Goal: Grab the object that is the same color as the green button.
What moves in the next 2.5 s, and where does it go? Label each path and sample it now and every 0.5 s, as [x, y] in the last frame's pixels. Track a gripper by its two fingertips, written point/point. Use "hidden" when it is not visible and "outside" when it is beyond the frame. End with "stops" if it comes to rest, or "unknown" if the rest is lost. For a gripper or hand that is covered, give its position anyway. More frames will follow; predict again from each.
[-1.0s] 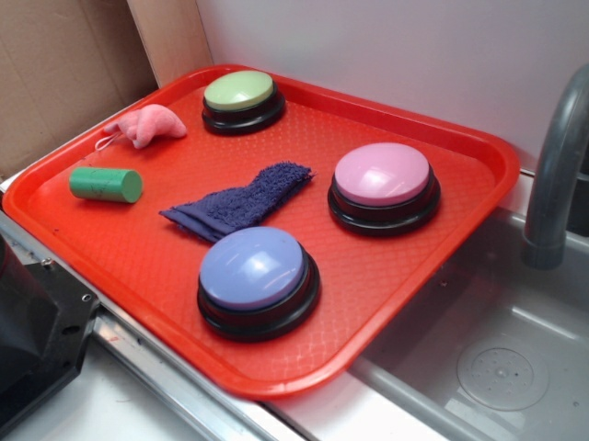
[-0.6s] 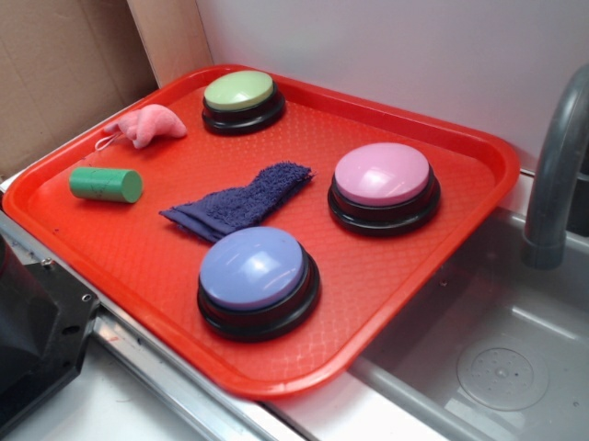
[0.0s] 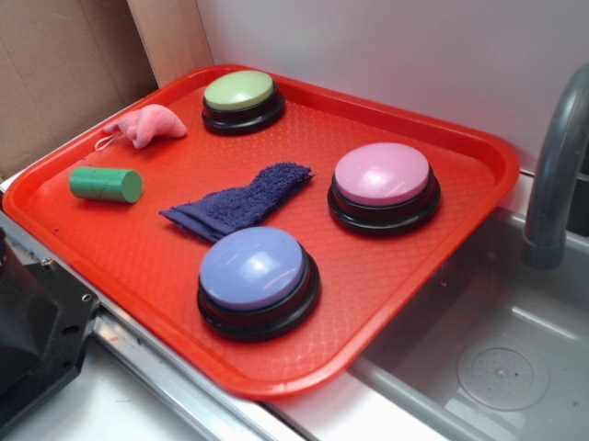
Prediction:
green cylinder block: [106, 185] [106, 185] [106, 185] [106, 185] [96, 140] [83, 84]
robot's right gripper: outside [67, 111]/[42, 150] [122, 153]/[104, 199] [113, 174]/[94, 218] [109, 174]/[101, 208] [83, 109]/[105, 130]

